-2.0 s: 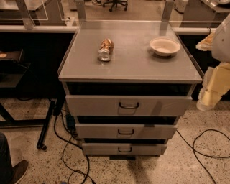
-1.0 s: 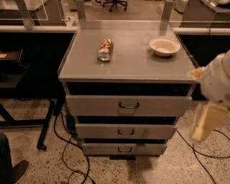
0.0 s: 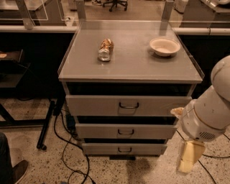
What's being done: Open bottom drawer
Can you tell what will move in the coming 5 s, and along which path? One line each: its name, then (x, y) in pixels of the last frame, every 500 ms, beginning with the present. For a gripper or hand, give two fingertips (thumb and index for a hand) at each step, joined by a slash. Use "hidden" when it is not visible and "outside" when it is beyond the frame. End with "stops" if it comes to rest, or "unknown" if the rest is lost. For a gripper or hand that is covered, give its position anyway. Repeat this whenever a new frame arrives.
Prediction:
white gripper with yellow fingers: (171, 111)/(182, 172) (159, 129)/(167, 181) (148, 140)/(153, 183) (145, 142)/(151, 183) (137, 148)/(142, 183) (134, 151)/(138, 183) (132, 155)/(133, 183) (131, 155)/(132, 183) (128, 155)/(129, 183) (127, 155)/(128, 183) (126, 153)/(126, 183)

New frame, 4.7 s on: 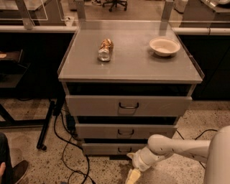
gray drawer with metal handle: (124, 148) (124, 148) (124, 148) (124, 148) (124, 148) (124, 148) (124, 148) (124, 148) (125, 151) stops
white gripper with yellow fingers: (127, 155)/(128, 183) (126, 152)/(126, 183) (125, 151)/(124, 181) (124, 150)/(122, 179) (124, 149)/(122, 178) (124, 149)/(121, 176) (124, 149)/(121, 176) (125, 150)/(122, 178) (126, 154)/(124, 182) (127, 158)/(126, 183) (129, 162)/(130, 183)
person's hand: (4, 163)/(0, 179) outside outside (5, 176)/(2, 183) (12, 174)/(8, 183) (18, 173)/(14, 182) outside outside outside outside outside

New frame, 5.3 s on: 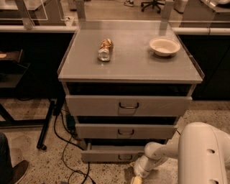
gray drawer with metal handle: (125, 153) (125, 153) (125, 153) (125, 153) (125, 153) (125, 154) (125, 155) (125, 155) (125, 156) stops
white gripper with yellow fingers: (130, 164)/(133, 183) (127, 161)/(129, 183) (123, 157)/(125, 183) (122, 155)/(122, 183) (125, 156)/(124, 183) (127, 158)/(125, 183) (127, 159)/(125, 183) (127, 160)/(126, 183) (127, 162)/(127, 183) (127, 164)/(127, 183) (127, 166)/(128, 183)

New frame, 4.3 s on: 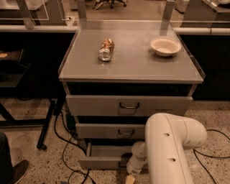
gray drawer with metal handle: (125, 157) (126, 158) (126, 159) (126, 160) (126, 161) (126, 162) (126, 163) (126, 164) (126, 167) stops
white gripper with yellow fingers: (127, 164)/(127, 183) (127, 165)/(127, 183) (127, 167)/(128, 183) (128, 169)/(128, 183) (128, 171)/(128, 183) (128, 173)/(129, 183) (128, 176)/(129, 183) (129, 178)/(129, 183) (129, 183)/(130, 183) stops

